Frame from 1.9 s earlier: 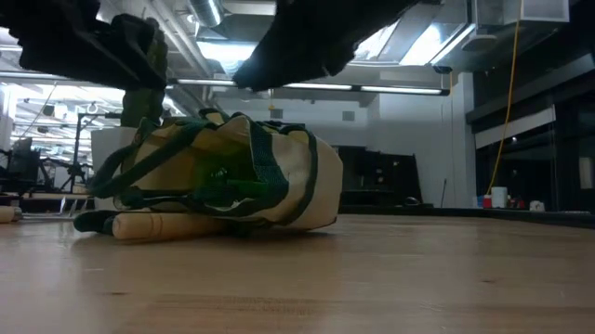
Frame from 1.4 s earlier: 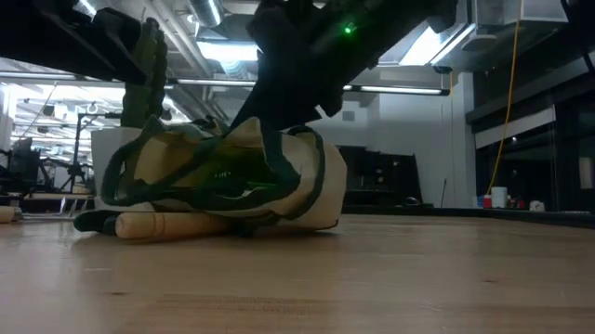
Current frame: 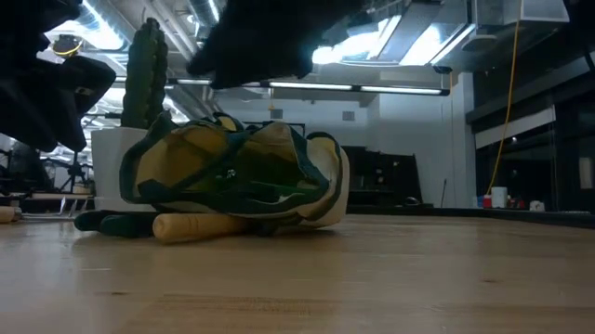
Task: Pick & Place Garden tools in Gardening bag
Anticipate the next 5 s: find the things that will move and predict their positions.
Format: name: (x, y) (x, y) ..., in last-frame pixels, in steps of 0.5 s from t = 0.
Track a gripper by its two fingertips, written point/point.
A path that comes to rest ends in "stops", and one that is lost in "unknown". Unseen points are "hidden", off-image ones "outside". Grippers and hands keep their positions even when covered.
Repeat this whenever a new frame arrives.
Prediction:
canvas gardening bag with green trim: (236, 174) (241, 174) (244, 173) (231, 148) (240, 116) (234, 71) (227, 41) (244, 15) (239, 28) (239, 44) (250, 87)
dark green gardening gloves: (128, 224) (134, 224) (138, 224) (130, 220) (173, 207) (153, 132) (152, 88) (181, 14) hidden hidden (199, 19)
wooden-handled garden tool: (203, 226) (217, 225) (234, 224) (200, 224) (233, 204) (210, 126) (216, 83) (229, 9) hidden hidden (230, 11)
robot's left gripper: (79, 145)/(53, 146) (81, 145)/(56, 146) (81, 145)/(56, 145) (80, 145)/(55, 145) (85, 121)/(57, 119) (33, 151)/outside (119, 210)/(119, 211) (225, 103)/(225, 103) (229, 14)/(229, 14) (227, 7)/(227, 8) (236, 41)/(236, 41)
robot's right gripper: (193, 62)/(214, 77) (210, 131)/(231, 120) (233, 121)/(234, 120) (228, 68)/(228, 68) (235, 30)/(235, 30) outside outside outside outside (215, 3)/(215, 3) (223, 44)/(223, 44)

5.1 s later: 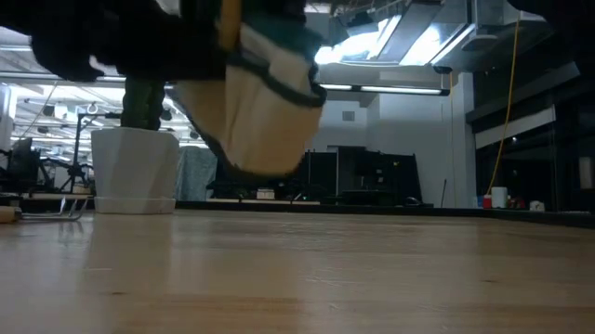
canvas gardening bag with green trim: (253, 96) (268, 153) (269, 154) (271, 155) (271, 154) (271, 154) (271, 153) (272, 154) (273, 154) (284, 154) (289, 153)
dark green gardening gloves: (199, 19) (212, 72) (211, 88) (210, 104) (208, 108) (205, 108) (205, 107) (208, 106) (212, 105) (222, 101) (249, 42)
wooden-handled garden tool: (230, 11) (234, 71) (240, 76) (245, 81) (244, 81) (241, 80) (242, 80) (249, 80) stops
robot's left gripper: (238, 67)/(238, 67) (233, 132)/(233, 132) (231, 145)/(231, 145) (233, 149)/(233, 149) (224, 155)/(224, 155) (224, 152)/(224, 152) (226, 149)/(226, 149) (228, 146)/(228, 146) (233, 137)/(233, 137) (231, 138)/(231, 138) (223, 148)/(221, 148)
robot's right gripper: (230, 65)/(230, 65) (249, 133)/(249, 133) (253, 121)/(256, 124) (256, 88)/(271, 110) (293, 18)/(305, 44) outside/(354, 9) outside/(241, 10) (205, 59)/(215, 70) (191, 62)/(202, 73) (201, 75)/(202, 76) (228, 6)/(229, 8)

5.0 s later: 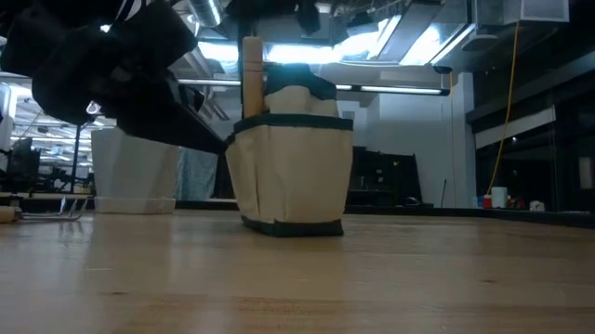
dark green gardening gloves: (249, 42) (284, 4) hidden (363, 48) (340, 51) (329, 71) (329, 93) (322, 99) stops
robot's left gripper: (223, 148)/(221, 148) (219, 150)/(217, 150) (213, 139)/(211, 138) (221, 103)/(220, 102) (231, 101)/(230, 99) (231, 101)/(230, 100) (231, 101)/(230, 100) (237, 89)/(236, 89) (243, 87)/(243, 86) (222, 53)/(221, 53) (162, 59)/(162, 59)
robot's right gripper: (228, 6)/(229, 8) outside outside outside outside (323, 4)/(322, 5) (319, 56)/(319, 57) (311, 86)/(310, 87) (312, 74)/(307, 84) (337, 31)/(323, 49) (428, 30)/(402, 52)

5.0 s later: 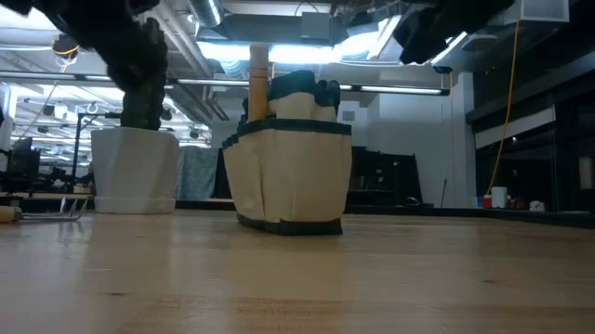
three-pronged hand rake with wooden handle: (26, 212) (26, 212) (26, 212) (26, 212) (26, 212) (28, 213) (28, 213) (28, 213) (43, 186) (129, 43) (158, 2)
robot's left gripper: (162, 59)/(162, 59) (66, 92)/(66, 92) (5, 147)/(7, 143) outside outside outside outside outside (64, 192)/(63, 192) (149, 46)/(141, 34) outside
robot's right gripper: (428, 30)/(402, 52) (429, 41)/(406, 59) (427, 43)/(404, 61) (425, 40)/(403, 59) (426, 40)/(404, 59) (426, 40)/(404, 59) (425, 39)/(403, 59) (425, 39)/(403, 59) (412, 43)/(395, 60) (387, 9)/(371, 29) outside

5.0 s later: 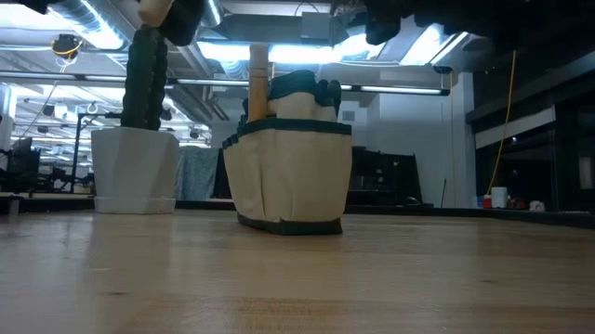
three-pronged hand rake with wooden handle: (158, 2) (219, 4) (256, 9) (265, 10) (290, 16) (304, 31) (318, 45) (324, 61) (327, 90) (321, 99) (326, 103)
robot's left gripper: outside outside outside outside outside (229, 21)/outside (225, 36)/(211, 13) stops
robot's right gripper: outside outside outside outside outside outside outside outside (314, 18)/(313, 20) (309, 33)/(308, 36) (315, 43)/(311, 53)

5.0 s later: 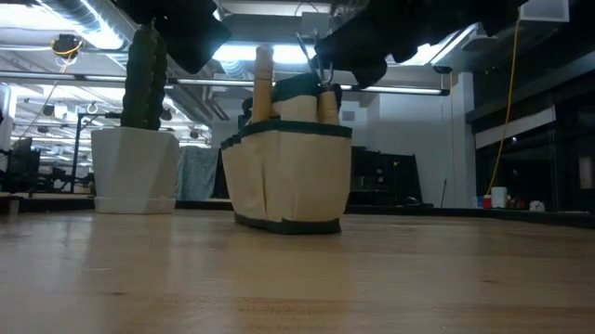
robot's left gripper: (224, 35)/(210, 13) (225, 33)/(211, 11) (225, 36)/(212, 13) outside outside (151, 31)/(130, 14) (162, 49)/(149, 36) (168, 53)/(158, 41) (172, 57)/(162, 44) (172, 83)/(163, 76) (159, 99)/(150, 92)
robot's right gripper: (315, 43)/(311, 53) (347, 20)/(334, 48) outside/(357, 19) (405, 19)/(384, 47) (468, 22)/(435, 53) (500, 78)/(462, 98) (517, 90)/(476, 106) (535, 77)/(491, 91) (532, 70)/(489, 82) (524, 18)/(484, 39) (524, 24)/(484, 42)

